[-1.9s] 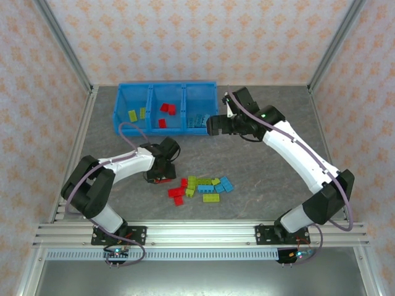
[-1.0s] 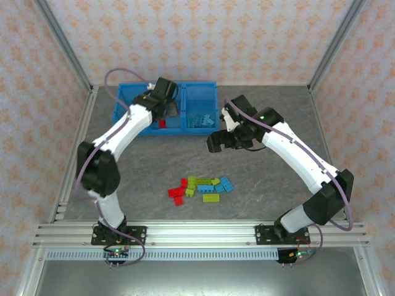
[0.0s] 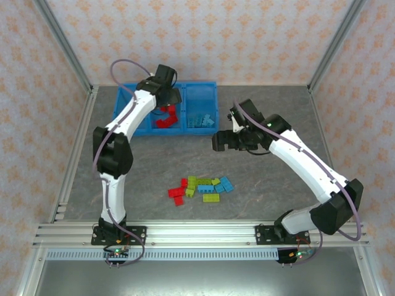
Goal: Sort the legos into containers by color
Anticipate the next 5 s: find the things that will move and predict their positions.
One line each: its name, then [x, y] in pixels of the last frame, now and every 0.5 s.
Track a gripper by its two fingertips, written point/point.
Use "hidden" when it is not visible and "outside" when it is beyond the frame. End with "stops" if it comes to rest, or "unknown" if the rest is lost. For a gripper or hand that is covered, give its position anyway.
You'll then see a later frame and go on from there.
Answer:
long blue brick: [226, 184] [226, 184] [226, 184] hidden [223, 185] hidden hidden hidden hidden hidden [206, 107]
robot's left gripper: [158, 103]/[174, 98] [153, 110]/[172, 115] [172, 142]/[181, 164] [175, 147]/[181, 168] [176, 145]/[183, 166] [175, 144]/[183, 165] [173, 139]/[183, 160] [169, 135]/[180, 156] [168, 135]/[180, 154] [171, 151]/[190, 154] [175, 179]/[188, 180]
robot's right gripper: [217, 145]/[239, 144] [223, 178]/[241, 177] [225, 189]/[237, 186] [225, 189]/[233, 187] [222, 190]/[232, 187] [227, 183]/[233, 182] [215, 147]/[221, 146] [195, 110]/[205, 110] [200, 103]/[211, 103] [220, 116]/[240, 117] [218, 128]/[238, 129]

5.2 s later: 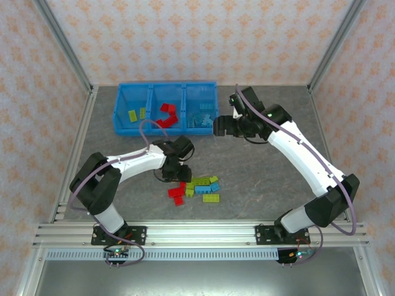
small red brick: [183, 183] [180, 183] hidden hidden hidden [165, 102] stops
small green brick: [189, 192] [189, 192] [189, 192] [189, 192] [189, 192] [189, 192] [189, 192] hidden hidden hidden [130, 108]
robot's left gripper: [176, 181]/[187, 181] [177, 184]/[183, 184] [173, 145]/[179, 145] [164, 100]/[170, 99] [157, 107]/[165, 105] [183, 153]/[191, 155] [186, 185]/[197, 190] [186, 190]/[194, 194] [188, 180]/[193, 182] [143, 100]/[149, 98] [131, 99]/[140, 96]
robot's right gripper: [218, 129]/[238, 129] [218, 130]/[238, 130] [217, 130]/[238, 131] [219, 131]/[239, 132] [219, 131]/[240, 133] [221, 133]/[241, 135] [222, 136]/[243, 138] stops

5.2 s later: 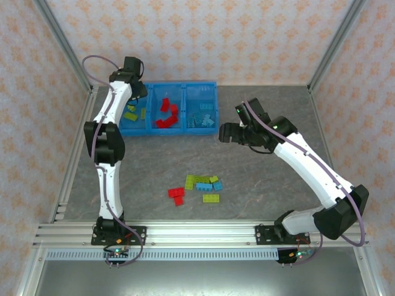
long blue brick: [204, 187] [204, 187] [204, 187] hidden hidden hidden hidden [192, 112] stops
robot's left gripper: [130, 97]/[139, 94] [134, 92]/[146, 91] [147, 135]/[159, 145] [147, 139]/[159, 149] [148, 140]/[159, 151] [148, 137]/[160, 148] [145, 136]/[162, 142] [168, 155]/[180, 157] [181, 179]/[194, 185] [186, 183]/[191, 185] [165, 129]/[171, 129]
robot's right gripper: [224, 135]/[245, 136] [211, 147]/[231, 145] [205, 186]/[215, 177] [204, 190]/[211, 182] [206, 186]/[208, 183] [200, 134]/[204, 133] [196, 109]/[206, 108] [204, 95]/[218, 95] [227, 118]/[250, 119] [228, 121]/[252, 122] [210, 130]/[231, 130]

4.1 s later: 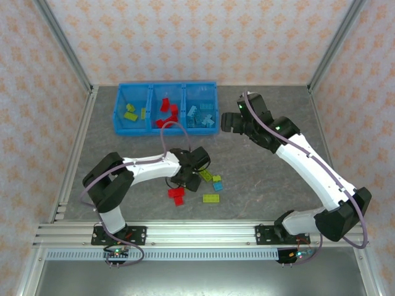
robot's left gripper: [181, 181]/[193, 186] [185, 182]/[191, 184] [156, 118]/[161, 117] [131, 101]/[138, 99] [129, 98]/[139, 93] [182, 147]/[194, 147] [192, 171]/[209, 176] [195, 173]/[210, 178] [196, 173]/[207, 176] [188, 157]/[200, 159] [142, 106]/[155, 102]
robot's right gripper: [227, 120]/[251, 120] [226, 122]/[250, 122] [209, 130]/[230, 131] [210, 132]/[230, 133] [212, 130]/[233, 132] [222, 127]/[245, 131] [226, 128]/[250, 131] stops

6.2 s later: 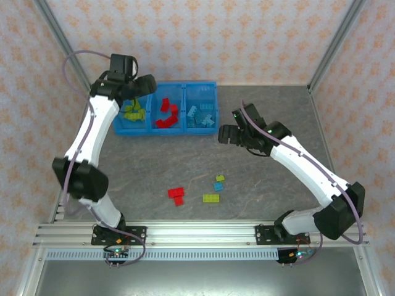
small blue brick: [218, 186] [218, 186] [218, 186] hidden hidden [198, 113] stops
robot's left gripper: [135, 90]/[151, 85] [161, 134]/[178, 148] [168, 146]/[180, 164] [164, 141]/[179, 157] [155, 132]/[174, 145] [153, 132]/[173, 143] [158, 156]/[177, 156] [171, 197]/[186, 199] [171, 199]/[181, 200] [174, 197]/[180, 197] [171, 127]/[177, 126]
robot's right gripper: [224, 135]/[246, 137] [215, 179]/[231, 178] [215, 187]/[223, 186] [212, 161]/[217, 160] [197, 104]/[203, 104] [193, 97]/[203, 97] [207, 96]/[223, 95] [219, 124]/[237, 123] [219, 124]/[238, 122] [221, 126]/[241, 125] [222, 128]/[242, 128]

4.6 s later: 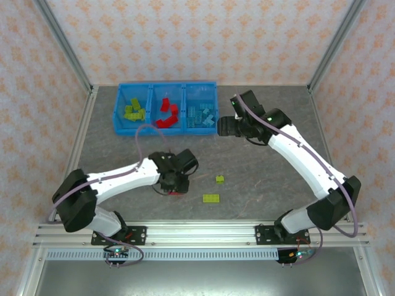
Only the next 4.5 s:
small red brick: hidden hidden [169, 113] hidden [161, 115] [161, 115] [161, 115] hidden [161, 115] [161, 112]
long red brick: [176, 190] [176, 190] [176, 190] [176, 190] [176, 190] [176, 190] [175, 191] hidden hidden [170, 118]
robot's left gripper: [177, 189]/[183, 189] [167, 121]/[173, 120] [163, 109]/[171, 106] [159, 110]/[169, 107] [165, 168]/[184, 169] [165, 186]/[185, 189] [170, 188]/[182, 190] [169, 131]/[182, 130] [162, 106]/[174, 103] [158, 101]/[173, 97]
robot's right gripper: [223, 127]/[242, 127] [221, 128]/[241, 129] [223, 128]/[243, 130] [223, 129]/[243, 130] [219, 133]/[239, 134] [219, 133]/[238, 134] [219, 133]/[238, 134] [210, 147]/[228, 148] stops

